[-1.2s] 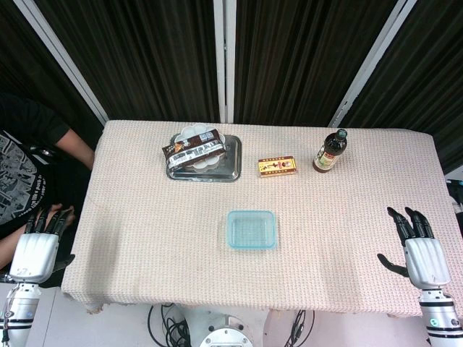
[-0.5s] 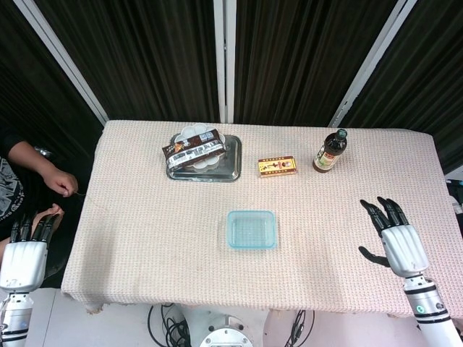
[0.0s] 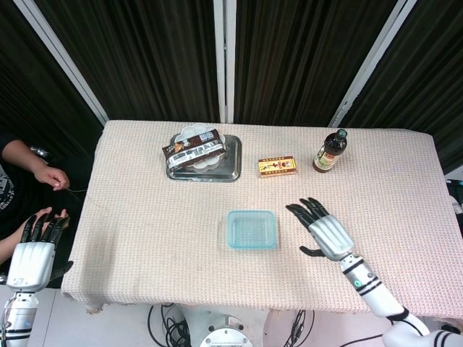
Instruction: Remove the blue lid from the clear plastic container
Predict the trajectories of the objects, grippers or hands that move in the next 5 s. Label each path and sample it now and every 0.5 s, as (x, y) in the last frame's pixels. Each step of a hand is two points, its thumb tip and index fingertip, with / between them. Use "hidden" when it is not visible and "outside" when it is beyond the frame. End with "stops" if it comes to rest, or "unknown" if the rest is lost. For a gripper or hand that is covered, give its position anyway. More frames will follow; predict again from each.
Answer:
blue plastic lid: (251, 229) (241, 227) (231, 222) (232, 223) (232, 223) (232, 223) (233, 223) (235, 225) (239, 229) stops
clear plastic container: (251, 231) (241, 228) (231, 223) (232, 224) (232, 224) (232, 224) (233, 224) (235, 226) (239, 230) stops
thin string: (84, 196) (69, 205) (58, 202) (60, 194) (67, 195) (70, 196) (69, 196) (74, 195) (68, 210) (53, 222) (53, 220)
left robot hand: (72, 262)/(68, 218) (74, 261)/(73, 216) (122, 249)/(137, 209) (193, 245)/(226, 213) (209, 240)/(244, 209) (212, 237)/(245, 205) (213, 236)/(243, 203) (216, 240)/(240, 204) (221, 246)/(242, 208) stops
right robot hand: (300, 248)/(287, 207) (263, 245)/(241, 207) (259, 241)/(237, 205) (308, 238)/(299, 194) (313, 242)/(306, 198) (314, 244)/(307, 199) (308, 248)/(299, 204) (284, 255)/(273, 221) (259, 256)/(251, 241) (251, 256)/(244, 243) (249, 253)/(243, 240)
human hand (upper in image) on the right: (57, 186)/(65, 188) (38, 195)/(43, 200) (48, 173)/(52, 175) (70, 155)/(74, 155) (76, 152)/(79, 150) (77, 150)/(81, 147) (77, 151)/(81, 148) (74, 155)/(78, 152) (51, 178)/(57, 180) (35, 203)/(42, 205) (43, 199)/(49, 200)
human hand (lower in image) on the left: (51, 209)/(64, 210) (43, 203)/(51, 202) (33, 222)/(39, 225) (37, 257)/(41, 261) (47, 278)/(50, 282) outside outside outside outside (32, 210)/(38, 213) (31, 217)/(35, 219)

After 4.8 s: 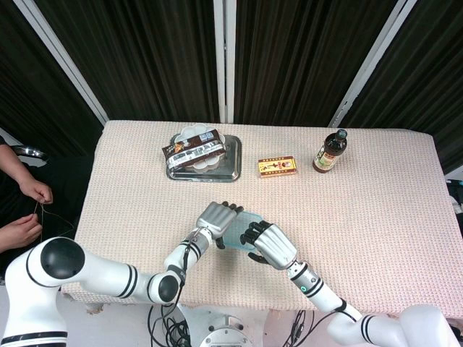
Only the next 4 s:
blue plastic lid: (240, 230) (239, 229) (238, 228) (238, 229) (239, 230) (241, 227) (262, 210) (280, 205) (289, 211)
left robot hand: (224, 248)/(242, 208) (223, 247)/(242, 208) (222, 247)/(242, 208) (221, 249)/(242, 209) (221, 251)/(243, 210) (214, 246)/(236, 204) (190, 232)/(206, 187) (142, 230)/(147, 182) (83, 236)/(75, 187)
right robot hand: (249, 254)/(242, 241) (250, 252)/(244, 238) (251, 249)/(247, 235) (250, 245)/(246, 234) (250, 246)/(245, 236) (253, 244)/(248, 234) (274, 228)/(271, 217) (313, 228)/(313, 205) (358, 242)/(363, 200)
human hand (upper in image) on the right: (43, 201)/(48, 202) (44, 195)/(51, 197) (33, 191)/(40, 193) (24, 186)/(30, 190) (25, 192)/(30, 195) (27, 197)/(31, 199) stops
human hand (lower in image) on the left: (33, 215)/(37, 217) (29, 221)/(33, 222) (23, 207)/(31, 208) (19, 196)/(26, 196) (21, 202)/(26, 199) (25, 206)/(29, 203) (27, 208)/(31, 205) stops

